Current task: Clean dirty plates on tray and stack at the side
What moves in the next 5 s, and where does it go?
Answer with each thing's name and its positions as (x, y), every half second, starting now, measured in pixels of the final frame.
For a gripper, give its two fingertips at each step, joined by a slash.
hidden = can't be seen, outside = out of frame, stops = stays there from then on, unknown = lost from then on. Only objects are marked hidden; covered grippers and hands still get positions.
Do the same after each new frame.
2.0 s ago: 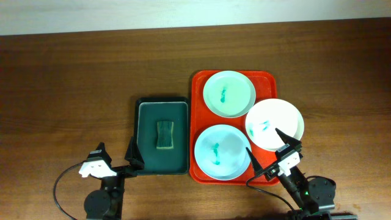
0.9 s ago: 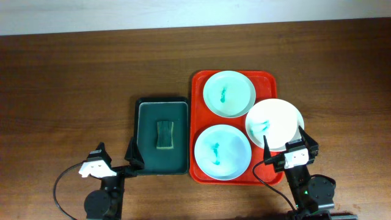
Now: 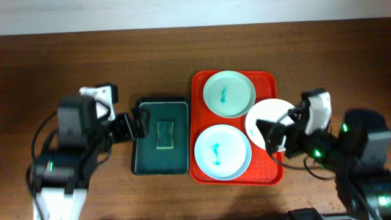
green and yellow sponge: (165, 134) (165, 134) (162, 140) (159, 149) (160, 145) (163, 139) (162, 140) (171, 128) (194, 143) (204, 150) (211, 154)
robot's left gripper: (117, 118)/(148, 112) (153, 132)/(169, 132) (158, 137)/(172, 136) (155, 138)/(169, 137) (162, 161)/(163, 161) (159, 131)/(172, 131) (163, 133)/(163, 133) (175, 113)/(175, 113) (224, 146)/(224, 146) (202, 143)/(202, 143) (228, 152)/(228, 152)
robot's right gripper: (258, 122)/(286, 112) (248, 156)/(263, 159) (252, 160)/(268, 162) (252, 160)/(268, 162) (253, 161)/(268, 164) (254, 161)/(270, 163) (254, 156)/(263, 158) (244, 153)/(245, 153) stops

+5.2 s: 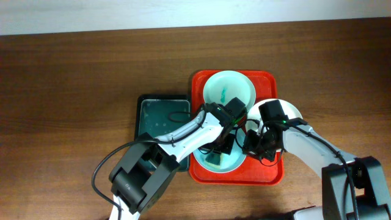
light blue plate: (220, 146) (224, 139) (222, 145) (222, 145) (211, 129) (200, 112) (164, 116) (158, 119) (168, 113) (237, 94) (344, 117)
green and yellow sponge: (214, 155) (210, 137) (218, 142) (191, 124) (175, 130) (158, 137) (158, 137) hidden hidden (158, 137) (158, 137)
robot's left gripper: (218, 152)/(218, 152) (213, 132)/(213, 132) (219, 137)/(219, 137) (191, 117)/(191, 117) (155, 129)/(164, 130) (118, 112)/(144, 106) (68, 128)/(104, 111) (73, 129)/(107, 113) stops
robot's right gripper: (245, 153)/(246, 153) (248, 153)/(248, 153) (248, 153)/(248, 153) (248, 154)/(248, 154) (251, 160)/(251, 160) (234, 111)/(234, 111) (189, 107)/(189, 107) (183, 111)/(183, 111) (183, 111)/(184, 111) (288, 92)/(288, 92) (357, 146)/(357, 146)

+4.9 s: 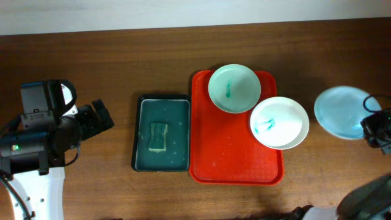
light blue plate: (347, 113) (332, 131) stops
white plate: (280, 123) (279, 123) (279, 123) (257, 131) (235, 140) (230, 141) (230, 141) (230, 141) (230, 141) (230, 140) (227, 134)
green and yellow sponge: (158, 137) (158, 137) (158, 137) (158, 137) (158, 137) (159, 140) (160, 143) (160, 140) (159, 129) (162, 118) (185, 117)
robot's left gripper: (74, 129)/(108, 113) (75, 129)/(109, 113) (80, 128)/(113, 112) (84, 126)/(118, 113) (117, 120)/(149, 116) (160, 146)/(163, 146) (155, 129)/(167, 129) (151, 129)/(166, 130) (159, 145)/(159, 145) (159, 116)/(159, 116) (189, 105)/(189, 105)
robot's right gripper: (365, 137)/(365, 138) (344, 124)/(356, 137) (299, 119)/(310, 123) (277, 132)/(277, 132) (261, 128)/(271, 129) (266, 125)/(277, 125) (266, 127)/(277, 127) (266, 128)/(277, 128) (266, 127)/(277, 128) (253, 132)/(262, 133) (252, 136)/(252, 136)

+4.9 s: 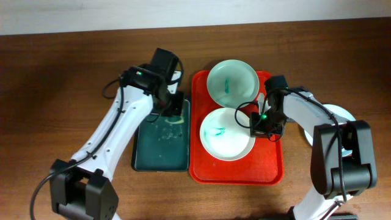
white plate: (227, 134) (228, 134) (227, 135) (228, 135) (226, 135) (227, 137) (227, 137) (227, 137) (218, 133) (176, 113) (172, 108)
green and yellow sponge: (175, 114) (229, 132) (214, 133) (232, 137) (209, 131) (216, 141) (183, 117) (159, 117) (161, 135) (162, 133) hidden
robot's left gripper: (173, 111)/(173, 111) (231, 130)/(231, 130) (209, 130)/(209, 130) (227, 138)/(227, 138) (221, 126)/(221, 126) (216, 141)/(216, 141) (208, 124)/(208, 124) (161, 123)/(161, 123) (129, 119)/(161, 115) (92, 126)/(126, 113) (92, 126)/(126, 113)
robot's right gripper: (252, 136)/(252, 136) (252, 138)/(253, 138) (252, 139)/(253, 139) (252, 140)/(253, 140) (253, 139)/(253, 139) (252, 140)/(252, 140) (252, 141)/(252, 141) (252, 141)/(253, 141) (257, 133)/(257, 133) (201, 107)/(201, 107) (198, 101)/(198, 101)

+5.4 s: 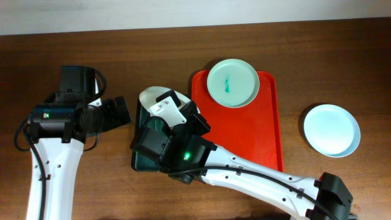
white plate: (169, 104) (227, 89) (285, 74) (327, 120) (333, 130) stops
pale green plate: (233, 83) (233, 83) (233, 83) (233, 83) (233, 83) (233, 83) (236, 120) (222, 142) stops
robot's left gripper: (92, 126)/(126, 113) (92, 126)/(126, 113) (92, 126)/(126, 113) (92, 126)/(126, 113) (92, 126)/(126, 113) (92, 126)/(126, 113) (92, 126)/(126, 113) (92, 126)/(126, 113) (135, 124)/(156, 120) (161, 146)/(161, 146) (159, 131)/(159, 131)
robot's right gripper: (193, 103)/(193, 102) (193, 103)/(193, 103) (293, 78)/(293, 78) (347, 141)/(350, 145) (275, 80)/(289, 82) (257, 87)/(262, 88) (265, 122)/(265, 122) (248, 148)/(259, 152) (250, 128)/(266, 127) stops

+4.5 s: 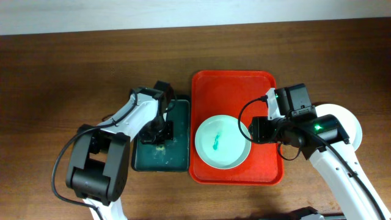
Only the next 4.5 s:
green and yellow sponge: (159, 138) (158, 134) (156, 140) (155, 122) (189, 120) (221, 140) (227, 144) (214, 140) (192, 136) (172, 135)
robot's left gripper: (161, 146)/(161, 146) (159, 131)/(159, 131) (153, 139)/(159, 139) (155, 116)/(155, 116) (191, 114)/(191, 114) (222, 137)/(222, 137) (222, 131)/(222, 131) (212, 144)/(212, 144) (193, 127)/(193, 127) (160, 123)/(160, 123)
robot's right gripper: (249, 129)/(265, 129) (250, 130)/(265, 129) (250, 132)/(266, 131) (245, 135)/(258, 136) (248, 142)/(248, 142) stops

